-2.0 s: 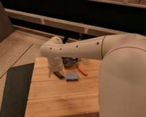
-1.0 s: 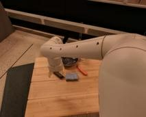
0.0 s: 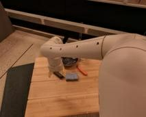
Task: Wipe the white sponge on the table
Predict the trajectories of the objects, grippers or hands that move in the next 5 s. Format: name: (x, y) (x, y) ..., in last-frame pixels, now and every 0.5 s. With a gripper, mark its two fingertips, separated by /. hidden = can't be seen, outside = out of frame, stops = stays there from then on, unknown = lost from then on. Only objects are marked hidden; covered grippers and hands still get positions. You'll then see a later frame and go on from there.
robot's right gripper: (50, 77)/(65, 75) (52, 69)/(66, 67) (56, 62)/(69, 60) (63, 71)/(75, 71) (66, 74)/(79, 75) (67, 75)/(79, 74) (70, 76)/(82, 75) (72, 75)/(83, 74) (71, 75)/(82, 74) (71, 75)/(82, 74) (71, 74)/(82, 72)

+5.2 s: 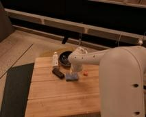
blue-grey sponge: (72, 77) (72, 77) (72, 77) (72, 77) (74, 77) (77, 75) (74, 72) (74, 74) (76, 77) (74, 78) (71, 77)
robot's right gripper: (71, 75)/(82, 73) (70, 75)/(81, 73) (69, 76)/(80, 75) (73, 76)/(77, 76) (79, 76)/(80, 76) (82, 75)/(83, 75) (77, 71)/(78, 71) (73, 75)/(74, 75) (78, 78)/(79, 78) (82, 76)/(83, 76) (78, 71)/(79, 71)

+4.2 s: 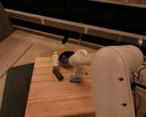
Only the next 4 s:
blue-grey sponge: (76, 79) (73, 78) (69, 77) (66, 76) (71, 79) (77, 76) (80, 73) (74, 70) (72, 72)
robot's right gripper: (80, 78)/(81, 78) (82, 74)/(82, 74) (75, 70)/(76, 70) (70, 74)/(71, 74) (77, 80)/(78, 80) (82, 77)/(83, 77) (84, 72)/(85, 72) (77, 68)/(78, 68) (72, 70)/(76, 70)

